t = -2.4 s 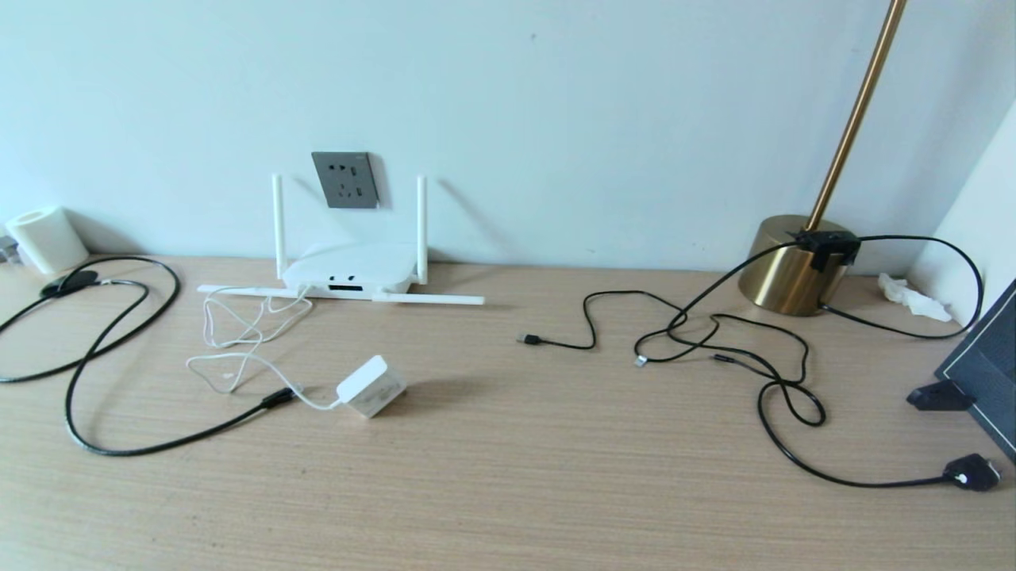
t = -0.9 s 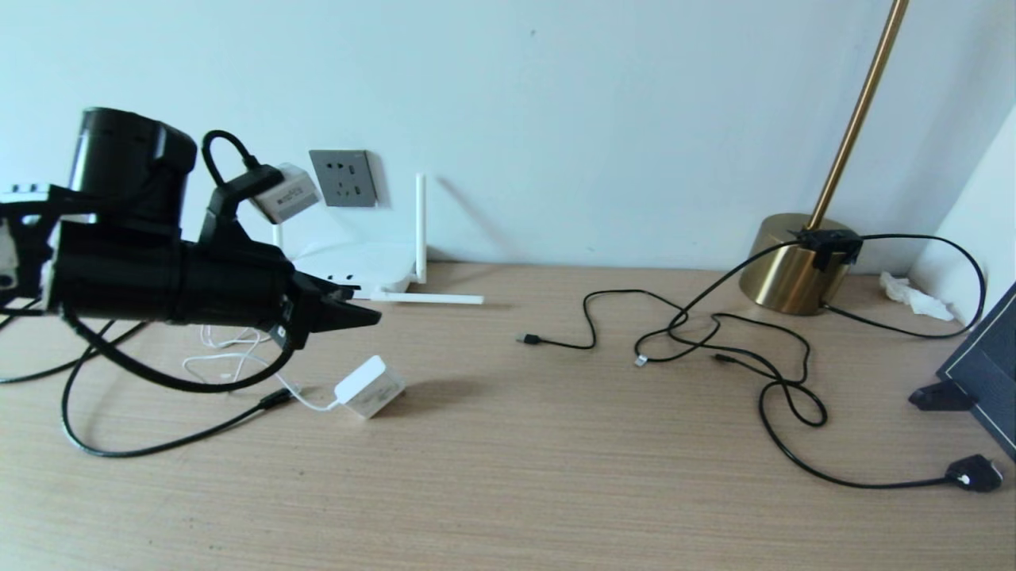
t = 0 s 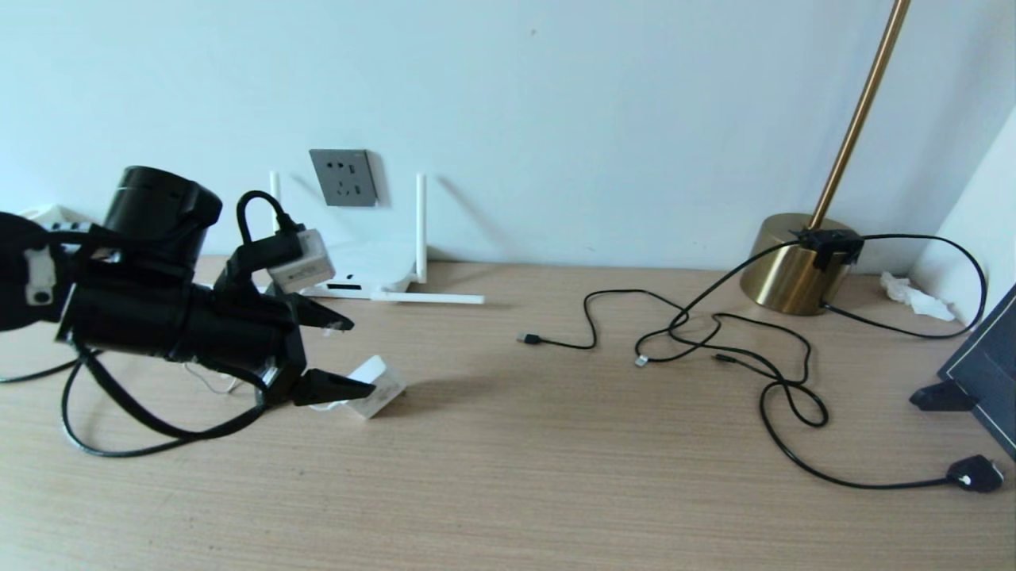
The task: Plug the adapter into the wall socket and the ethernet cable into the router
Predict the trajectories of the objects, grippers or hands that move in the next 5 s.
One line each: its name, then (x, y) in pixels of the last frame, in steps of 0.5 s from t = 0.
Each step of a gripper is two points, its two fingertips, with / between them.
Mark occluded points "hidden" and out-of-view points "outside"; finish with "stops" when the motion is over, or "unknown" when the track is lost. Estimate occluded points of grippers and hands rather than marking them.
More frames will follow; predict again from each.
white power adapter: (371, 387) (371, 387) (371, 387) (371, 387) (371, 387) (371, 387) (370, 386) (365, 381) (360, 376) (356, 374) (329, 353)
robot's left gripper: (345, 324)/(369, 387) (361, 329)/(383, 399) (368, 346)/(390, 418) (367, 347)/(390, 418) (370, 332)/(394, 399) (369, 329)/(392, 393) (373, 327)/(396, 389) (374, 328)/(397, 391) (379, 348)/(388, 376) (375, 359)/(381, 378) (361, 335)/(368, 356)

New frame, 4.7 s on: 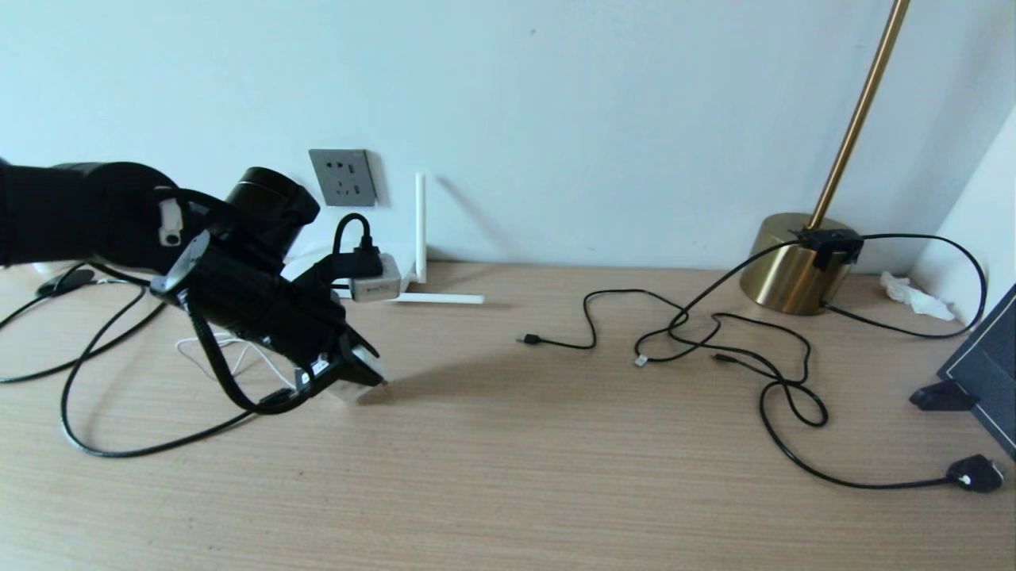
white power adapter: (354, 374) (313, 348) (216, 397) (221, 446) (228, 481) (239, 479) stops
robot's left gripper: (372, 356)/(379, 375) (331, 324)/(339, 347) (230, 354)/(247, 374) (232, 453)/(246, 473) (250, 445)/(263, 464) (254, 446)/(272, 472) (249, 437)/(284, 485) (237, 432)/(263, 515) (231, 409)/(249, 503) (234, 413)/(252, 506) (238, 409)/(254, 497)

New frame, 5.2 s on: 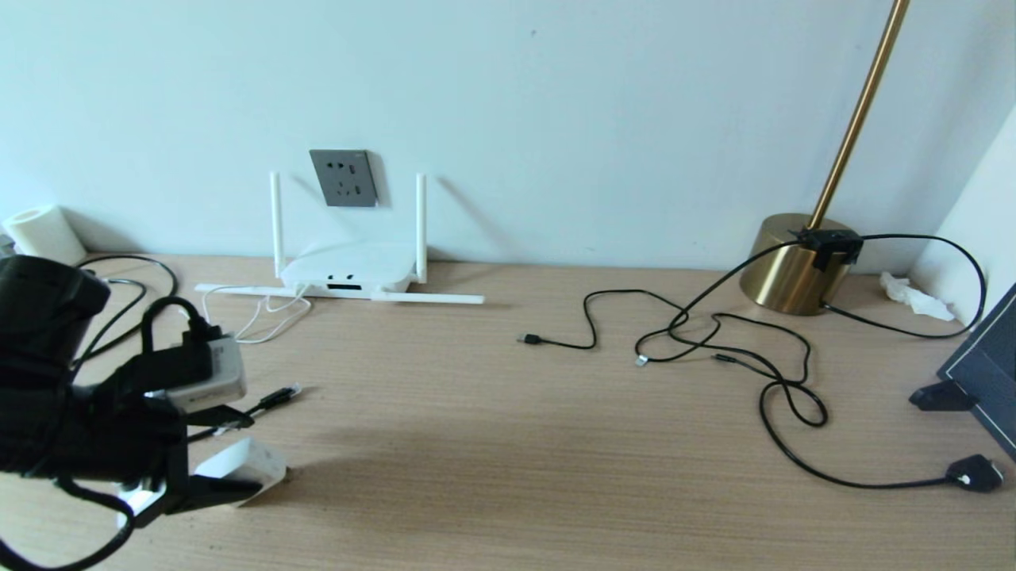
white power adapter: (240, 474) (231, 414) (222, 353) (213, 299) (200, 338) (211, 334) (226, 325) (245, 325) (275, 352) (290, 326) (312, 312)
robot's left gripper: (240, 422)/(251, 484) (243, 445)/(247, 469) (246, 377)/(256, 397) (203, 291)/(225, 293) (191, 329)/(214, 331) (177, 346)/(202, 348) (173, 333)/(199, 334) (229, 315)/(252, 315) (257, 353)/(279, 354) (275, 319)/(295, 320) (301, 304)/(320, 305)

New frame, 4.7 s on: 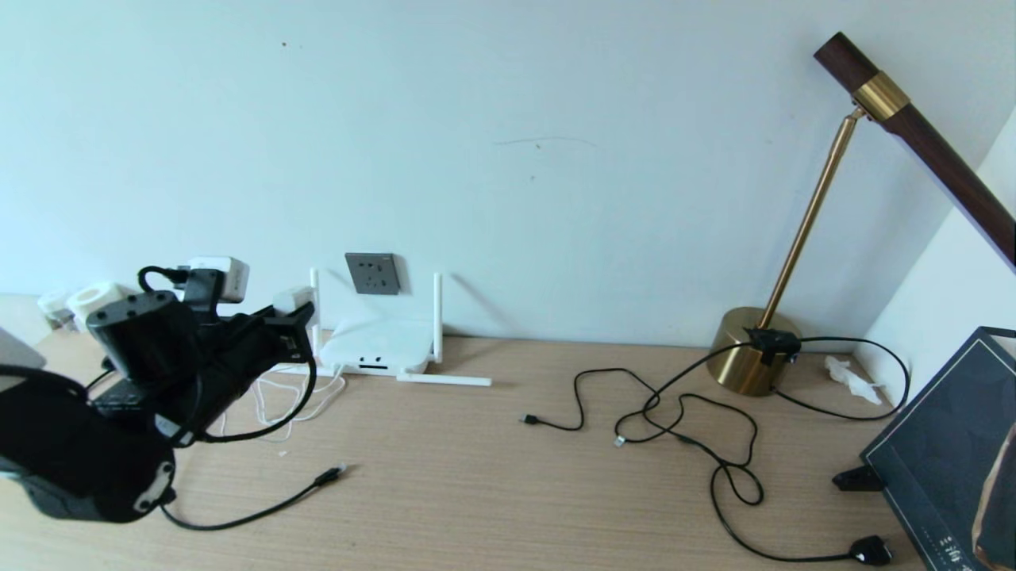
white power adapter: (295, 311) (321, 312) (334, 312) (346, 310) (349, 302) (351, 294) stops
robot's left gripper: (283, 307)/(303, 309) (312, 306)/(330, 308) (334, 314)/(351, 316) (343, 306)/(359, 308) (345, 298)/(361, 299) (348, 289)/(364, 291) (348, 285)/(364, 287) (343, 285)/(359, 286) (340, 286)/(356, 286) (340, 285)/(356, 285) (347, 284)/(364, 283)

